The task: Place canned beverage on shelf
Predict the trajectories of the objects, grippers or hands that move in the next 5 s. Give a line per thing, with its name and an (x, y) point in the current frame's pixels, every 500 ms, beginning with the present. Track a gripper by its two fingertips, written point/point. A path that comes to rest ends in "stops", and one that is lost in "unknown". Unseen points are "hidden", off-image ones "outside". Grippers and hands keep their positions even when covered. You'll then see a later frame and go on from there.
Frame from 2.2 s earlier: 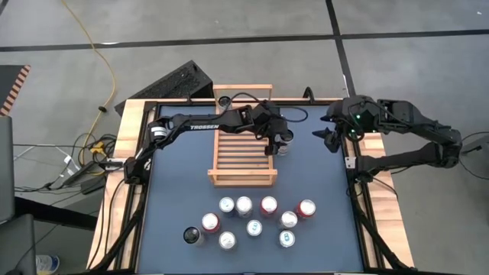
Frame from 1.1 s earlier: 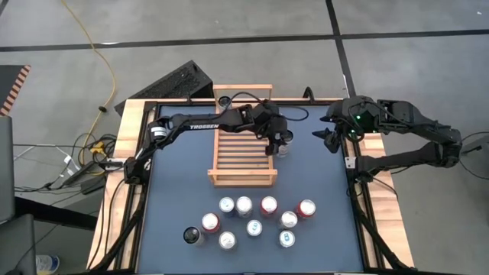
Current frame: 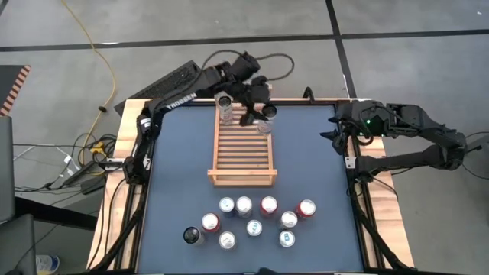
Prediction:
slim silver can with black top: (267, 120) (258, 105) (258, 100) (245, 98) (233, 95) (237, 97) (244, 100) (245, 104) stops
robot's left gripper: (270, 104)/(267, 116) (259, 89)/(258, 101) (259, 83)/(258, 95) (262, 78)/(261, 91) (222, 75)/(223, 90) (233, 87)/(235, 100) (247, 90)/(248, 101) (246, 91)/(247, 102) stops
robot's right gripper: (321, 134)/(327, 121) (316, 138)/(322, 127) (314, 137)/(321, 125) (314, 133)/(321, 121) (311, 131)/(318, 119) stops

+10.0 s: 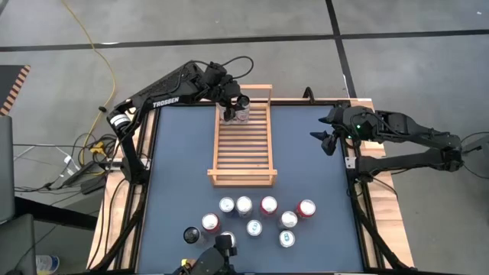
robot's left gripper: (244, 97)/(245, 107) (245, 99)/(247, 109) (244, 98)/(246, 108) (244, 98)/(246, 109) (244, 97)/(246, 110) (244, 92)/(247, 106) (246, 86)/(249, 101) (226, 80)/(224, 100) (203, 102)/(202, 125) (197, 106)/(196, 129) (197, 109)/(196, 131)
robot's right gripper: (311, 133)/(318, 121) (311, 133)/(318, 121) (311, 133)/(318, 121) (311, 133)/(318, 121) (311, 133)/(318, 121) (311, 133)/(318, 121) (304, 129)/(312, 118) (273, 114)/(280, 104) (255, 117)/(260, 108) (245, 117)/(250, 108) (244, 117)/(250, 108)

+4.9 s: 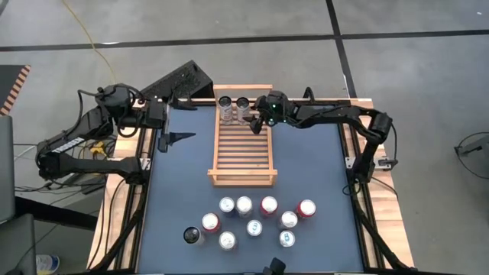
robot's left gripper: (197, 109)/(196, 131) (198, 109)/(196, 132) (199, 113)/(197, 136) (200, 113)/(198, 135) (202, 113)/(200, 135) (204, 114)/(203, 135) (205, 115)/(203, 136) (204, 116)/(203, 137) (204, 116)/(203, 137) (204, 116)/(203, 137) (207, 114)/(207, 135)
robot's right gripper: (244, 118)/(250, 109) (247, 110)/(256, 102) (246, 109)/(254, 100) (245, 111)/(253, 102) (253, 109)/(257, 96) (251, 103)/(252, 97) (245, 107)/(245, 107) (240, 111)/(240, 111) stops

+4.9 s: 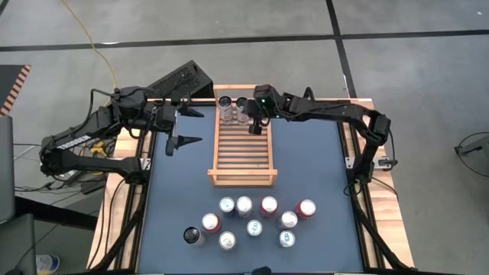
robot's left gripper: (205, 116)/(203, 137) (232, 115)/(233, 134) (244, 100)/(249, 117) (239, 96)/(245, 111) (234, 95)/(241, 110) (233, 96)/(240, 111) (226, 115)/(229, 134) (199, 160)/(195, 180) (186, 180)/(183, 201) (182, 191)/(179, 214) (180, 187)/(178, 210)
robot's right gripper: (242, 112)/(242, 112) (258, 100)/(258, 100) (273, 101)/(273, 101) (272, 105)/(272, 105) (272, 106)/(272, 106) (274, 108)/(274, 108) (279, 120)/(279, 120) (273, 128)/(273, 128) (248, 167)/(247, 164) (211, 212)/(209, 194) (189, 245)/(185, 226)

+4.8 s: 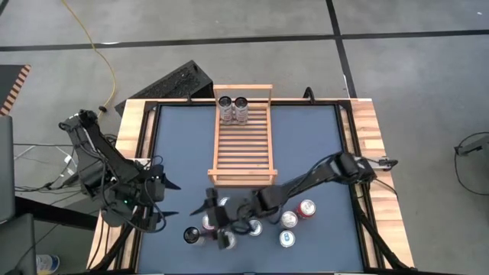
slim silver can with black top: (194, 236) (194, 235) (194, 234) (193, 233) (195, 238) (196, 245) (193, 235) (190, 221) (194, 200) (222, 167) (250, 133)
robot's left gripper: (182, 190)/(179, 213) (179, 187)/(177, 210) (178, 190)/(175, 213) (178, 189)/(176, 212) (177, 190)/(175, 213) (174, 196)/(170, 219) (175, 194)/(171, 217) (176, 189)/(173, 213) (175, 190)/(174, 213) (176, 185)/(176, 208) (178, 173)/(184, 196)
robot's right gripper: (195, 234)/(191, 215) (186, 247)/(184, 228) (189, 244)/(188, 225) (189, 235)/(189, 223) (191, 246)/(188, 235) (198, 255)/(190, 247) (191, 242)/(186, 232) (184, 226)/(185, 214) (183, 198)/(189, 188) (200, 157)/(208, 149) (251, 120)/(262, 117)

